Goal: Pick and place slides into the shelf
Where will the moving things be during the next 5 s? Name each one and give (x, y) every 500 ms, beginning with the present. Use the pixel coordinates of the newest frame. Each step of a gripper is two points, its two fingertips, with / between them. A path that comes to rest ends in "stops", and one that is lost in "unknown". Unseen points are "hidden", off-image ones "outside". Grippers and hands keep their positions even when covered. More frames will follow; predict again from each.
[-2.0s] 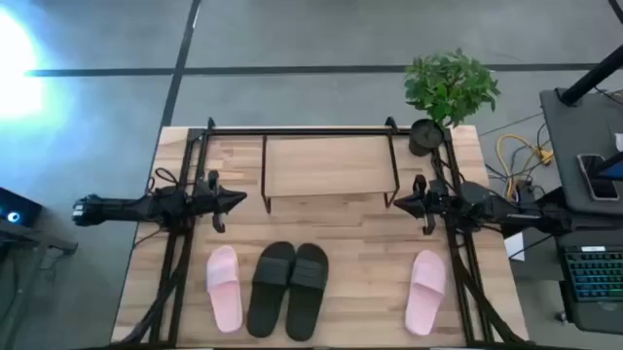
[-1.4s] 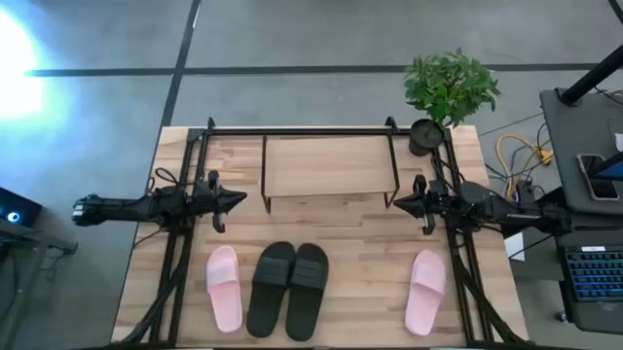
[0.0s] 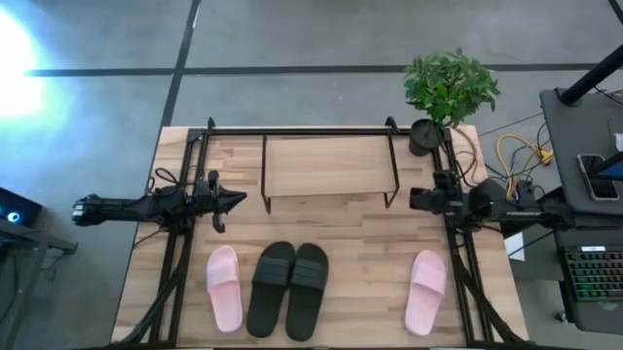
robot's left gripper: (247, 197)/(247, 197) (247, 196)/(247, 196) (232, 182)/(232, 182) (211, 176)/(211, 176) (241, 204)/(241, 204) (241, 231)/(241, 231) (245, 257)/(245, 257) (221, 265)/(221, 271) (208, 273)/(209, 284) stops
robot's right gripper: (411, 199)/(411, 199) (368, 196)/(367, 196) (333, 200)/(333, 200) (306, 197)/(306, 197) (314, 214)/(314, 213) (318, 246)/(318, 245) (327, 278)/(327, 276) (320, 309)/(323, 299) (320, 294)/(325, 281) (313, 299)/(317, 287) (311, 289)/(314, 278)

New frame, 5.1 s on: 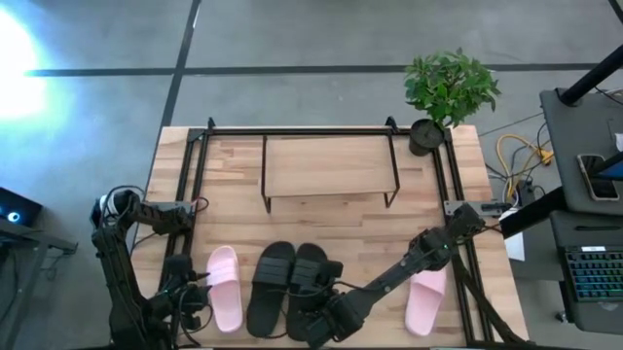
black slide: (307, 292) (307, 291) (309, 289) (314, 283) (322, 239) (343, 193) (347, 178) (345, 165) stops
robot's left gripper: (209, 275)/(210, 286) (209, 275)/(211, 285) (209, 274)/(211, 285) (210, 273)/(212, 284) (211, 272)/(214, 282) (214, 271)/(218, 281) (219, 263)/(223, 273) (223, 256)/(228, 266) stops
robot's right gripper: (311, 287)/(314, 276) (309, 277)/(312, 266) (309, 264)/(309, 264) (314, 262)/(314, 262) (321, 215)/(321, 215) (347, 162)/(347, 162) (346, 157)/(346, 156) (342, 143)/(342, 142) (342, 147)/(342, 144) (342, 154)/(344, 145) (341, 166)/(345, 154)

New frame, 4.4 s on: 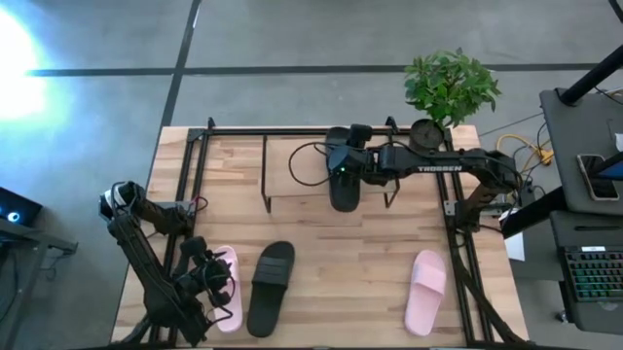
black slide: (271, 289) (271, 289) (271, 289) (271, 289) (271, 289) (271, 289) (271, 289) (271, 289) (272, 283) (274, 285) (288, 232)
robot's left gripper: (226, 253)/(230, 263) (225, 253)/(230, 263) (231, 260)/(233, 270) (254, 278)/(255, 288) (263, 279)/(265, 290) (264, 311)/(264, 324) (264, 287)/(267, 303) (266, 270)/(270, 283) (274, 254)/(276, 263) (274, 259)/(274, 260) (289, 207)/(289, 207)
robot's right gripper: (342, 153)/(345, 144) (344, 163)/(347, 151) (336, 218)/(341, 204) (353, 251)/(359, 237) (384, 264)/(389, 249) (392, 272)/(397, 257) (396, 271)/(400, 257) (396, 271)/(401, 257) (396, 272)/(402, 258) (396, 271)/(402, 258) (386, 258)/(393, 245)

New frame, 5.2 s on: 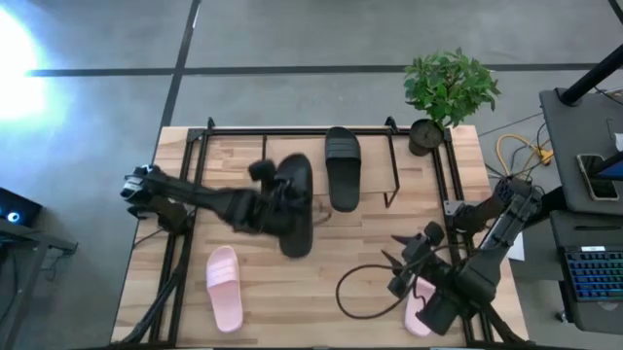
black slide: (295, 205) (300, 189) (305, 173) stops
robot's left gripper: (291, 176)/(291, 176) (302, 148)/(302, 148) (305, 140)/(306, 140) (306, 138)/(307, 142) (308, 144)/(310, 154) (307, 152)/(309, 162) (297, 156)/(300, 166) (273, 177)/(274, 179) (254, 185)/(254, 185) (255, 223)/(255, 223) (264, 207)/(264, 207)
robot's right gripper: (382, 249)/(391, 236) (387, 209)/(397, 198) (388, 189)/(400, 180) (388, 192)/(399, 183) (388, 193)/(399, 184) (388, 193)/(399, 184) (388, 196)/(399, 187) (391, 201)/(396, 198) (388, 196)/(388, 196) stops

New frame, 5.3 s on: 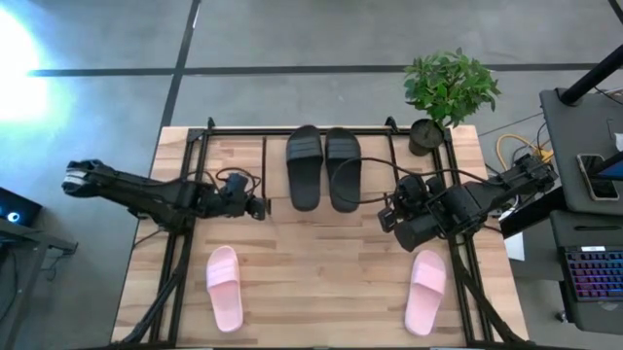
robot's left gripper: (265, 199)/(265, 199) (262, 198)/(263, 198) (271, 171)/(271, 171) (268, 150)/(268, 150) (278, 150)/(278, 150) (281, 155)/(281, 155) (288, 157)/(288, 157) (292, 156)/(292, 156) (269, 148)/(269, 148) (256, 198)/(256, 198) (235, 220)/(236, 225)
robot's right gripper: (390, 195)/(390, 195) (399, 197)/(399, 197) (383, 170)/(383, 170) (370, 167)/(370, 167) (365, 158)/(365, 158) (361, 155)/(361, 155) (360, 158)/(360, 158) (374, 154)/(374, 154) (375, 153)/(375, 153) (363, 175)/(363, 175) (362, 193)/(362, 193)

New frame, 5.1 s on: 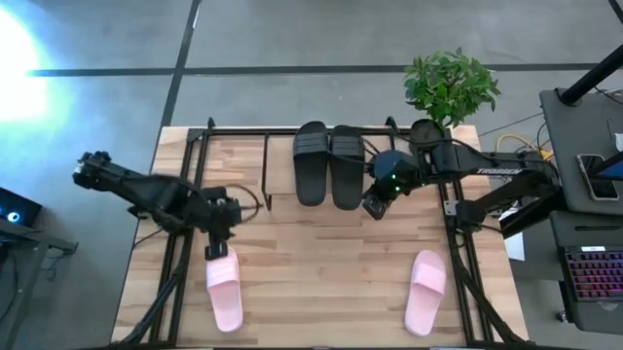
pink slide: (225, 288) (225, 288) (226, 287) (227, 284) (226, 277) (221, 265) (221, 265) (222, 264) (222, 264) (222, 263) (234, 269)
robot's left gripper: (235, 227)/(235, 234) (224, 260)/(226, 268) (219, 290)/(223, 302) (218, 270)/(225, 281) (216, 260)/(220, 266) (221, 255)/(221, 255) (208, 260)/(210, 262) (204, 255)/(217, 263) (206, 252)/(215, 262) (204, 247)/(208, 251) (225, 254)/(225, 254)
robot's right gripper: (362, 197)/(362, 197) (367, 223)/(368, 221) (369, 239)/(372, 224) (369, 237)/(372, 221) (368, 236)/(373, 220) (368, 235)/(373, 220) (377, 215)/(384, 200) (387, 211)/(395, 196) stops

